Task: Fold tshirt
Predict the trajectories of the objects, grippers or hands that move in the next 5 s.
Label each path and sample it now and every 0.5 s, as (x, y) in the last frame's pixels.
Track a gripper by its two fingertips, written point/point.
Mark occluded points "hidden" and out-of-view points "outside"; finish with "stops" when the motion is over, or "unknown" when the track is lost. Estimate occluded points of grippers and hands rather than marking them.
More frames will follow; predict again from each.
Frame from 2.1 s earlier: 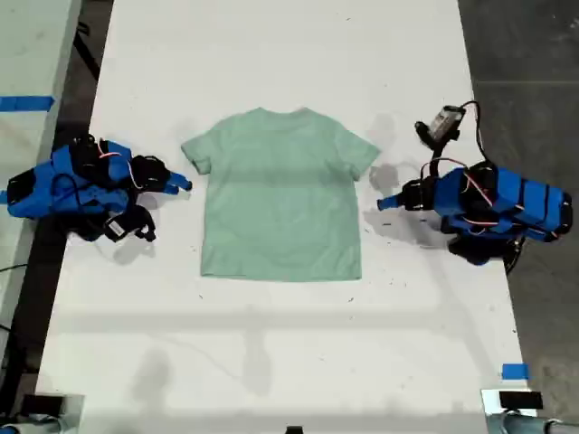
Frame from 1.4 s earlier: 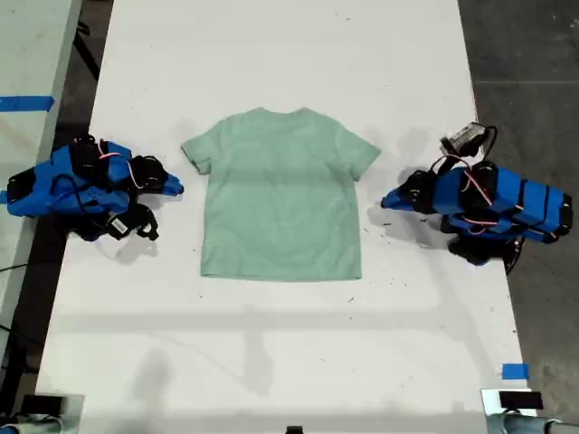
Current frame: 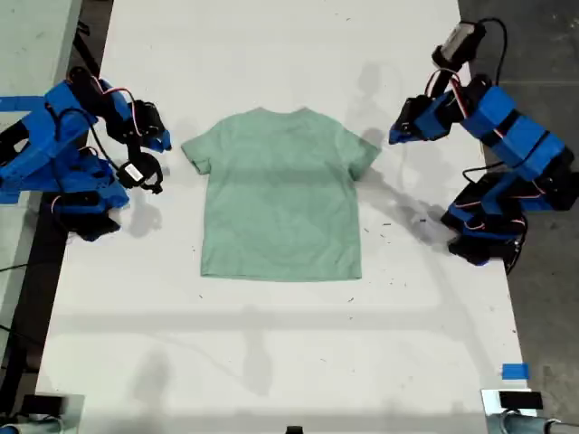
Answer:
mint green t-shirt: (281, 193) (281, 193) (281, 193) (281, 193) (283, 192) (291, 190) stops
left gripper: (170, 147)/(165, 151) (171, 140)/(166, 143) (172, 135)/(167, 137) (172, 136)/(167, 137) (172, 136)/(167, 137) (172, 135)/(167, 137) (172, 136)/(167, 137) (173, 137)/(168, 139) (175, 137)/(170, 139) (188, 131)/(176, 134) (217, 116)/(189, 119)
right gripper: (389, 141)/(394, 143) (376, 130)/(395, 134) (363, 124)/(393, 130) (354, 139)/(381, 141) (361, 150)/(375, 150) (372, 141)/(376, 141) (347, 135)/(351, 136) (293, 141)/(310, 146) (273, 142)/(311, 153) (293, 142)/(334, 152) (311, 156)/(352, 165)

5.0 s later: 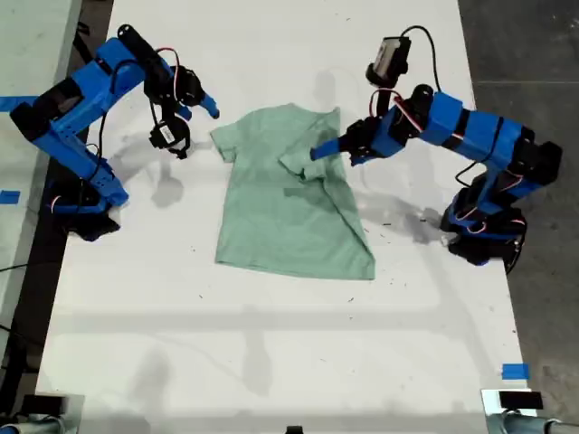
mint green t-shirt: (290, 194) (290, 194) (289, 193) (284, 189) (280, 186) (283, 189) stops
left gripper: (217, 116)/(189, 119) (229, 124)/(202, 128) (232, 135)/(216, 137) (225, 129)/(222, 130) (241, 123)/(233, 125) (288, 145)/(267, 147) (274, 134)/(252, 132) (224, 163)/(219, 163) (211, 185)/(205, 184) stops
right gripper: (311, 156)/(352, 165) (315, 154)/(355, 164) (321, 152)/(359, 163) (327, 154)/(365, 165) (329, 156)/(367, 167) (332, 157)/(370, 169) (335, 165)/(372, 175) (369, 186)/(373, 189) (368, 204)/(373, 206) (346, 225)/(371, 218) (349, 237)/(365, 232)

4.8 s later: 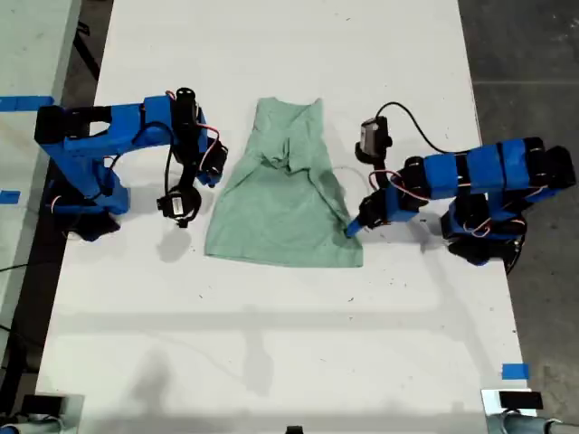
mint green t-shirt: (284, 191) (285, 191) (288, 190) (285, 190) (277, 190) (273, 189) (273, 189) (273, 189) (273, 189) (271, 188) (268, 187)
left gripper: (213, 185)/(207, 184) (212, 186)/(206, 185) (212, 186)/(206, 185) (212, 187)/(206, 186) (212, 187)/(206, 186) (212, 187)/(206, 186) (212, 185)/(206, 185) (221, 192)/(204, 188) (232, 212)/(199, 201) (224, 209)/(201, 202) (216, 205)/(204, 201)
right gripper: (346, 234)/(369, 228) (352, 241)/(360, 238) (357, 239)/(362, 238) (341, 228)/(346, 227) (312, 229)/(316, 228) (280, 232)/(306, 231) (287, 215)/(323, 219) (293, 206)/(335, 213) (295, 208)/(336, 213) stops

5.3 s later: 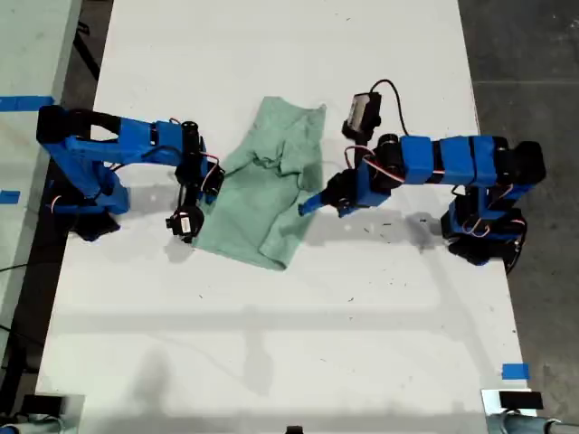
mint green t-shirt: (266, 186) (264, 185) (267, 185) (271, 185) (271, 185) (271, 185) (271, 185) (271, 185) (271, 185) (275, 194) (279, 216)
left gripper: (211, 203)/(206, 201) (223, 196)/(219, 195) (242, 204)/(235, 202) (252, 209)/(238, 204) (223, 191)/(189, 182) (230, 202)/(198, 193) (237, 212)/(207, 204) (243, 222)/(220, 217) (247, 231)/(232, 229) (249, 242)/(244, 240) (253, 258)/(249, 256)
right gripper: (299, 211)/(339, 216) (299, 210)/(338, 215) (299, 211)/(339, 217) (301, 213)/(341, 219) (303, 218)/(343, 223) (289, 229)/(328, 231) (275, 241)/(314, 240) (267, 243)/(302, 242) (268, 245)/(293, 243) (292, 252)/(297, 251) (305, 266)/(309, 265)

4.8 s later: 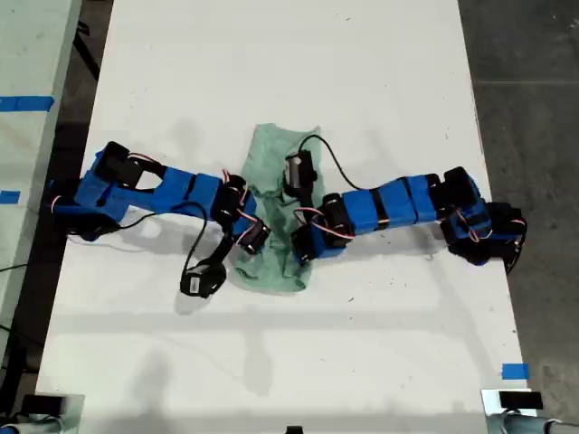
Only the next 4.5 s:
mint green t-shirt: (279, 209) (280, 227) (289, 183) (296, 157) stops
left gripper: (254, 255)/(250, 253) (252, 262)/(248, 261) (259, 185)/(254, 184) (265, 147)/(258, 146) (256, 132)/(232, 124) (231, 131)/(210, 125) (201, 166)/(191, 165) (187, 195)/(182, 196) (191, 207)/(185, 208) (191, 209)/(185, 210)
right gripper: (301, 264)/(306, 262) (310, 269)/(315, 269) (318, 191)/(322, 191) (323, 152)/(329, 152) (323, 145)/(359, 150) (348, 156)/(377, 162) (371, 200)/(384, 204) (383, 224)/(386, 227) (380, 221)/(384, 224) (380, 220)/(384, 222)

